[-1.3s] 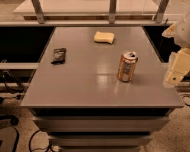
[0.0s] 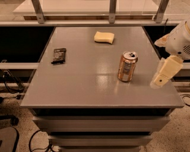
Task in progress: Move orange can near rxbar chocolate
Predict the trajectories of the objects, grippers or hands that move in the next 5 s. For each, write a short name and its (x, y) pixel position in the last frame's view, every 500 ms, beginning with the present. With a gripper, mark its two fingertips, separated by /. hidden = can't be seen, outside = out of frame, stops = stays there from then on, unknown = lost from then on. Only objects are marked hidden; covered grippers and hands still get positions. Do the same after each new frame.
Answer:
orange soda can: (127, 66) (127, 66) (127, 66) (127, 66) (127, 66) (127, 66) (127, 66) (124, 64) (121, 64) (120, 61) (113, 54)
cream robot gripper: (153, 87)/(155, 44) (147, 86)/(151, 46) (144, 86)/(149, 48) (141, 86)/(147, 51) (138, 87)/(144, 54) (133, 81)/(139, 57) (128, 76)/(134, 60) (126, 73)/(129, 61) (124, 72)/(126, 61) (123, 70)/(125, 59) (116, 64)/(118, 56)

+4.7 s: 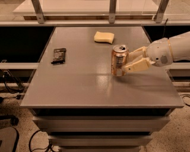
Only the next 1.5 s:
orange soda can: (120, 60) (111, 54) (107, 53) (77, 45)
cream robot gripper: (123, 69)/(125, 59) (115, 64)/(117, 56) (111, 64)/(113, 56) (94, 59)/(94, 55)

